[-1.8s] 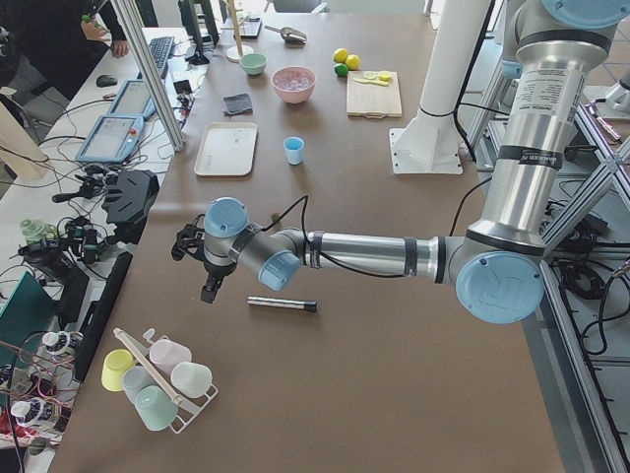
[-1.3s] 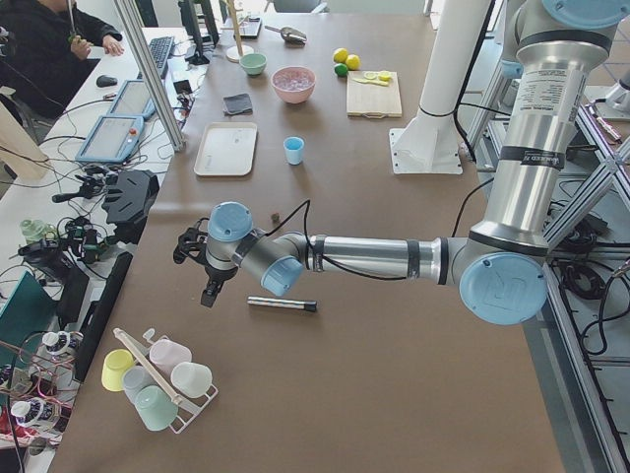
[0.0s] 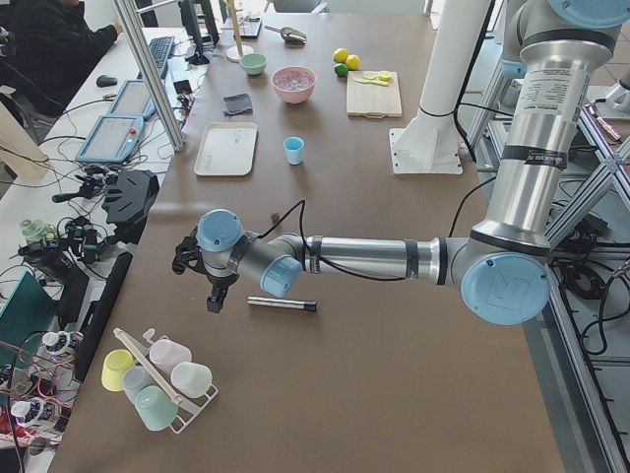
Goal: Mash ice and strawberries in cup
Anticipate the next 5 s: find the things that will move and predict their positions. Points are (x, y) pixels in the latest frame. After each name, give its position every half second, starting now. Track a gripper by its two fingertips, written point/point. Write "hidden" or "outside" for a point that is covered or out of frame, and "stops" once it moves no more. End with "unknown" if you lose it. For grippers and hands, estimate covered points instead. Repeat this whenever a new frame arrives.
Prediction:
robot's right gripper: outside outside (305, 1)/outside (289, 22)/(287, 12) (287, 60)/(286, 49) (287, 79)/(286, 68) (288, 81)/(287, 73) (291, 84)/(290, 77) (293, 86)/(291, 79) stops

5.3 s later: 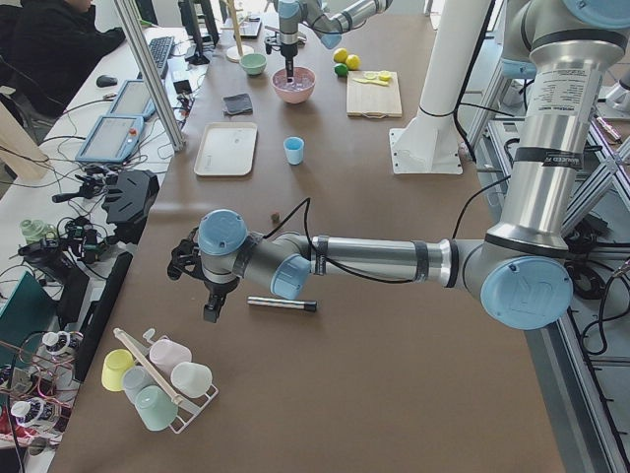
clear ice cube: (290, 83) (285, 94) (279, 105) (277, 118) (281, 133) (287, 139) hidden hidden hidden hidden hidden
robot's right gripper: (290, 82)/(289, 78) (281, 80)/(281, 76) (277, 99)/(278, 95) (273, 120)/(274, 116) (277, 135)/(279, 131) (286, 140)/(287, 136) (285, 140)/(288, 130) (282, 116)/(285, 104) (292, 87)/(292, 75) (296, 83)/(296, 71) (302, 88)/(301, 77)

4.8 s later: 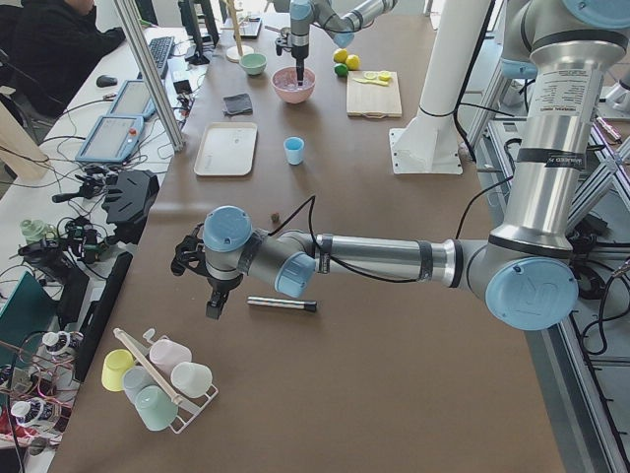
clear ice cube: (304, 86) (305, 86) (306, 86) (305, 87) (301, 86) (296, 89) (292, 109) (288, 128) hidden hidden hidden
robot's right gripper: (300, 86)/(299, 74) (304, 89)/(303, 79) (307, 93)/(306, 84) (307, 91)/(306, 84) (305, 89)/(305, 82) (295, 83)/(294, 77) (284, 103)/(285, 96) (283, 127)/(285, 121) (288, 137)/(290, 132) (288, 137)/(291, 129) (287, 129)/(291, 118)

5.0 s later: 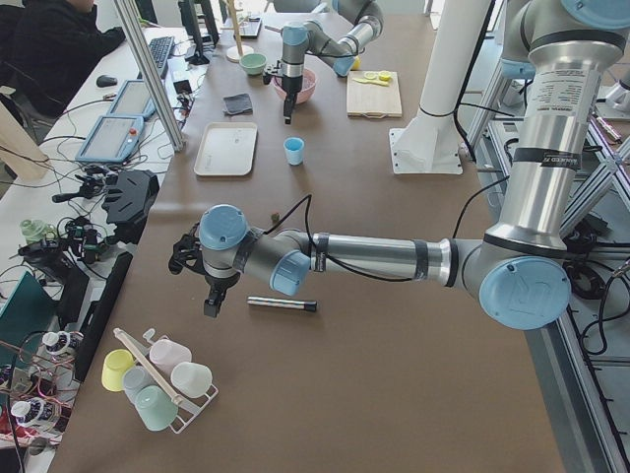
strawberry: (276, 218) hidden hidden hidden (276, 218) (276, 218) (276, 218) (275, 217) (272, 210) (273, 193) (280, 171)
robot's left gripper: (216, 310)/(229, 278) (211, 300)/(223, 269) (225, 265)/(233, 238) (248, 226)/(252, 204) (258, 216)/(262, 195) (272, 216)/(276, 197) (272, 221)/(277, 204) (271, 224)/(276, 208) (271, 219)/(273, 212) (264, 182)/(266, 175) (280, 144)/(280, 138)
robot's right gripper: (286, 127)/(291, 116) (289, 78)/(290, 68) (294, 42)/(291, 33) (304, 14)/(300, 5) (310, 6)/outside (315, 6)/outside stops

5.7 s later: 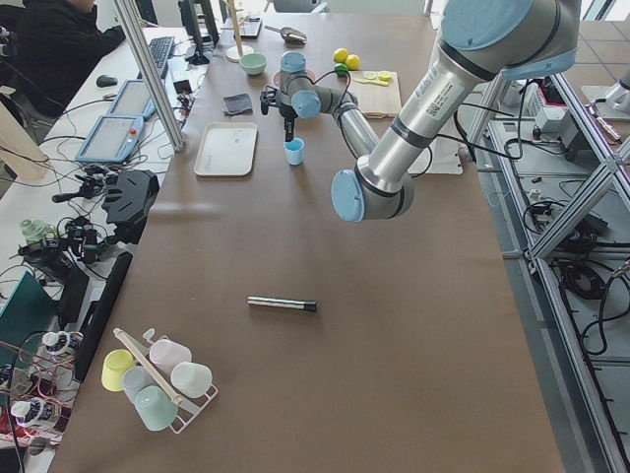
steel muddler with black tip: (282, 304) (282, 304) (282, 304) (282, 304) (282, 304) (282, 304) (282, 304) (282, 304) (280, 297) (260, 256) (241, 214)
robot's left gripper: (288, 141)/(288, 134) (289, 149)/(289, 131) (269, 190)/(273, 171) (245, 269)/(254, 246) (241, 299)/(250, 274) (250, 309)/(259, 284) (260, 311)/(268, 285) (268, 311)/(276, 287) (271, 309)/(275, 295) (269, 299)/(272, 291) (236, 229)/(240, 222)

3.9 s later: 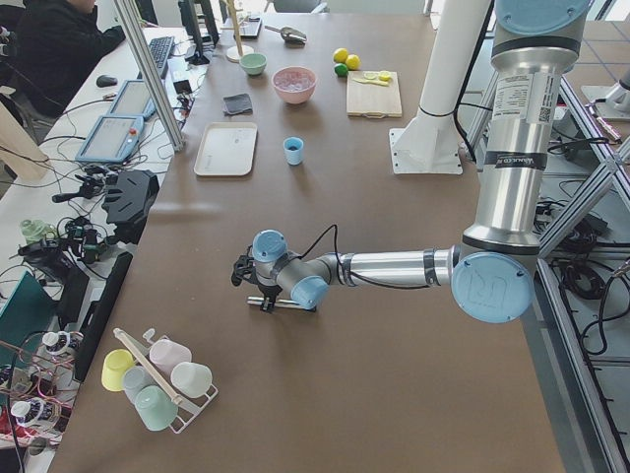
steel muddler with black tip: (282, 304) (263, 262) (244, 220) (245, 172) (252, 124) (267, 108) (269, 112) (275, 111) (281, 110) (274, 115) (277, 122)
robot's left gripper: (271, 309)/(275, 295) (270, 302)/(273, 295) (242, 244)/(246, 237) (220, 152)/(224, 146) (253, 114)/(257, 108) (261, 102)/(266, 96) (261, 109)/(266, 104) (266, 113)/(270, 108) (274, 107)/(278, 101) (266, 112)/(270, 107) (270, 116)/(273, 110)

